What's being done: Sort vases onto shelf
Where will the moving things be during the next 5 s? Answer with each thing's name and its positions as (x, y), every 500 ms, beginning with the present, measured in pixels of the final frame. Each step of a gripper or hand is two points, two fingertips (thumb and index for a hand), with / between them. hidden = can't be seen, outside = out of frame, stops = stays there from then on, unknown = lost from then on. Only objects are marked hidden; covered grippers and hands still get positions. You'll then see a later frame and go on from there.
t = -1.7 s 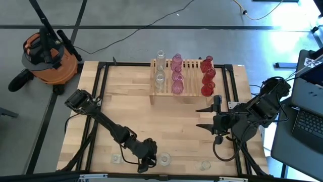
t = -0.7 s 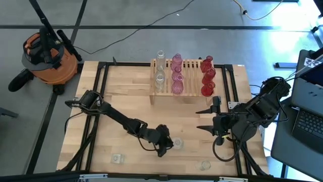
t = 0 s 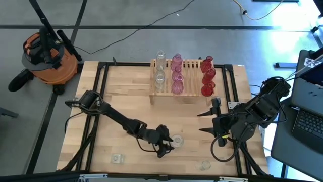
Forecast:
clear ribbed glass vase: (176, 141) (176, 141) (176, 140) (177, 139) (177, 139) (179, 138) (180, 138) (180, 138) (181, 137) (183, 132) (184, 117)
robot's left gripper: (173, 141)/(174, 148) (176, 135)/(178, 143) (177, 134)/(178, 143) (170, 145)/(171, 152) (172, 138)/(174, 145) (175, 135)/(176, 141) (176, 132)/(178, 138) (176, 132)/(178, 138) (175, 135)/(177, 141) (169, 144)/(170, 149) (156, 126)/(157, 131)
robot's right gripper: (199, 128)/(198, 117) (199, 128)/(198, 117) (207, 132)/(205, 122) (190, 138)/(189, 129) (189, 141)/(187, 133) (188, 149)/(184, 141) (188, 141)/(182, 136) (184, 140)/(182, 139) (184, 137)/(184, 137) (185, 134)/(185, 134) (188, 106)/(188, 106)

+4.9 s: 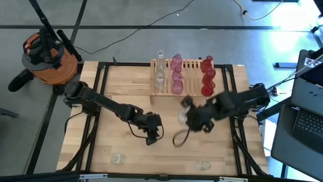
clear ribbed glass vase: (184, 117) hidden hidden hidden (193, 59) (192, 60) stops
pink teardrop vase: (178, 85) (177, 82) (176, 80) (174, 83) (172, 85) stops
small round pink vase: (177, 74) (174, 70) (171, 67) (170, 64) (168, 61) stops
robot's left gripper: (158, 131)/(159, 136) (152, 115)/(153, 121) (148, 114)/(149, 120) (149, 115)/(151, 120) (149, 115)/(151, 120) (150, 113)/(151, 119) (150, 113)/(151, 119) (149, 115)/(151, 120) stops
robot's right gripper: (187, 116)/(187, 116) (191, 68)/(191, 68) (193, 62)/(193, 62) (196, 60)/(196, 60) (197, 57)/(197, 57) (195, 53)/(195, 53) (193, 57)/(193, 57) (194, 57)/(194, 57) (194, 58)/(194, 58) (194, 60)/(194, 58) (195, 61)/(196, 57)

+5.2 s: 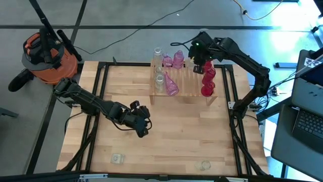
operator hand: outside outside outside outside outside outside (130, 148)/(140, 154) (133, 150)/(143, 158) (133, 152)/(143, 160) stops
robot's left gripper: (149, 116)/(151, 121) (152, 98)/(155, 101) (147, 44)/(148, 45) (149, 23)/(150, 22) (154, 37)/(154, 35) (156, 38)/(156, 36) (162, 44)/(163, 42) (165, 52)/(166, 50) (165, 54)/(165, 52) stops
robot's right gripper: (194, 60)/(195, 56) (187, 58)/(187, 53) (185, 61)/(185, 56) (178, 53)/(179, 48) (167, 55)/(168, 51) (171, 56)/(173, 52) (173, 56)/(174, 51) stops

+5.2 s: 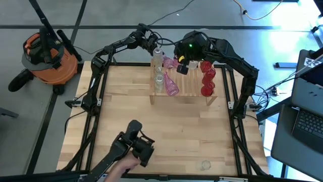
operator hand: (132, 152)/(141, 161) (132, 152)/(140, 160) (131, 151)/(140, 160) (131, 150)/(139, 160) (131, 149)/(139, 159) (133, 146)/(143, 154) (139, 147)/(149, 153) (142, 149)/(152, 157) (141, 152)/(150, 161) (141, 155)/(150, 164) (141, 155)/(150, 164)
robot's left gripper: (164, 54)/(164, 54) (164, 53)/(164, 53) (163, 48)/(163, 48) (166, 47)/(166, 47) (165, 46)/(165, 46) (165, 47)/(165, 47) (169, 47)/(169, 47) (172, 49)/(172, 49) (171, 53)/(171, 53) (171, 57)/(171, 57) (171, 57)/(171, 57)
robot's right gripper: (175, 57)/(177, 52) (176, 57)/(177, 52) (176, 57)/(177, 52) (176, 57)/(177, 52) (175, 58)/(176, 54) (175, 58)/(176, 54) (175, 58)/(177, 53) (175, 58)/(177, 53) (175, 59)/(177, 54) (174, 62)/(176, 57) (171, 70)/(172, 65)

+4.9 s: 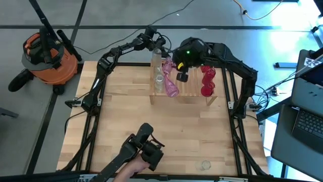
pink teardrop vase: (171, 87) (171, 87) (172, 88) (172, 88) (173, 88) (174, 88) (176, 88) (177, 86) (178, 84) (179, 82) (180, 83)
dark foam mat: hidden hidden hidden hidden hidden hidden hidden hidden hidden (113, 7) (133, 11)
robot's right gripper: (173, 66)/(174, 62) (172, 77)/(175, 70) (168, 82)/(176, 75) (169, 90)/(176, 83) (169, 94)/(175, 87) (171, 96)/(177, 88) (177, 96)/(182, 88) (176, 96)/(182, 88) (179, 92)/(185, 84) (174, 87)/(183, 82) (176, 87)/(185, 84)

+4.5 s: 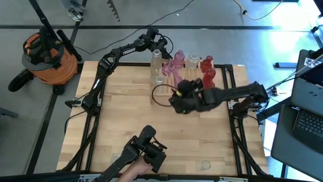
pink teardrop vase: (179, 82) (180, 83) (182, 84) (183, 85) (184, 85) (184, 85) (185, 85) hidden (185, 86) stops
dark foam mat: (113, 7) (133, 11) (152, 14) (169, 24) (174, 55) (176, 74) (177, 82) stops
helper hand on the left: outside outside outside (117, 11)/(114, 15) (121, 37)/(119, 40) (124, 50)/(122, 54) (127, 56)/(124, 59) outside (149, 39)/(147, 43) (134, 30)/(132, 34) outside
helper hand on the right: outside outside outside outside (169, 41)/(174, 41) (170, 45)/(175, 44) (172, 51)/(177, 50) (170, 52)/(174, 53) (168, 52)/(171, 54) outside outside
robot's right gripper: (174, 87)/(183, 82) (176, 87)/(185, 84) (180, 81)/(189, 78) (176, 82)/(186, 81) (175, 82)/(186, 80) (175, 78)/(185, 75) (176, 77)/(186, 74) (181, 72)/(192, 69) (181, 60)/(192, 54) (168, 66)/(174, 56) (171, 68)/(172, 61)

